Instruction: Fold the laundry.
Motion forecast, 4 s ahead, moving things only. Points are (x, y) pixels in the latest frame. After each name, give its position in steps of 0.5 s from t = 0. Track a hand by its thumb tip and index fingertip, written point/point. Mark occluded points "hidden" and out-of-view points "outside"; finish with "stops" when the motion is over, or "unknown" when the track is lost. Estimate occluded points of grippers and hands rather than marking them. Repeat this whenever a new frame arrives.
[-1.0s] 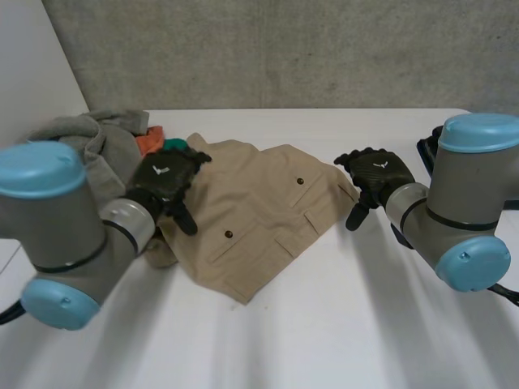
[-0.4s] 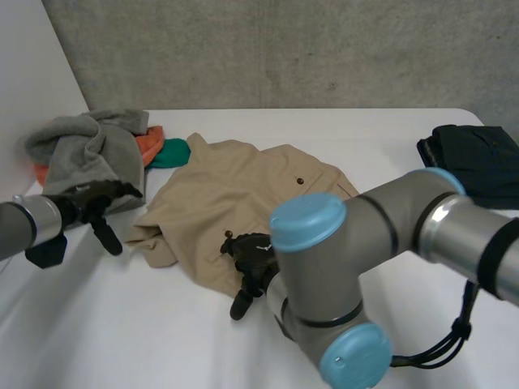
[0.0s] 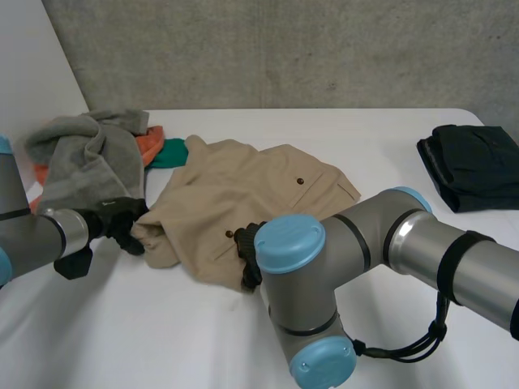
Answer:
khaki shorts: (242, 210) (236, 182) (265, 233) (251, 77) (251, 211) (255, 233) (255, 232) (264, 244) (273, 256)
left robot hand: (140, 250)/(148, 211) (120, 160)/(128, 141) (153, 199)/(161, 186) outside (156, 102)/(157, 48) (150, 193)/(161, 142) (164, 364)/(187, 309) (163, 359)/(182, 323) (163, 353)/(176, 338)
right robot hand: (247, 287)/(241, 261) (370, 151)/(358, 137) (395, 186)/(383, 177) outside (363, 131)/(367, 70) (388, 186)/(355, 137) (376, 296)/(335, 259) (397, 297)/(368, 276) (418, 299)/(401, 294)

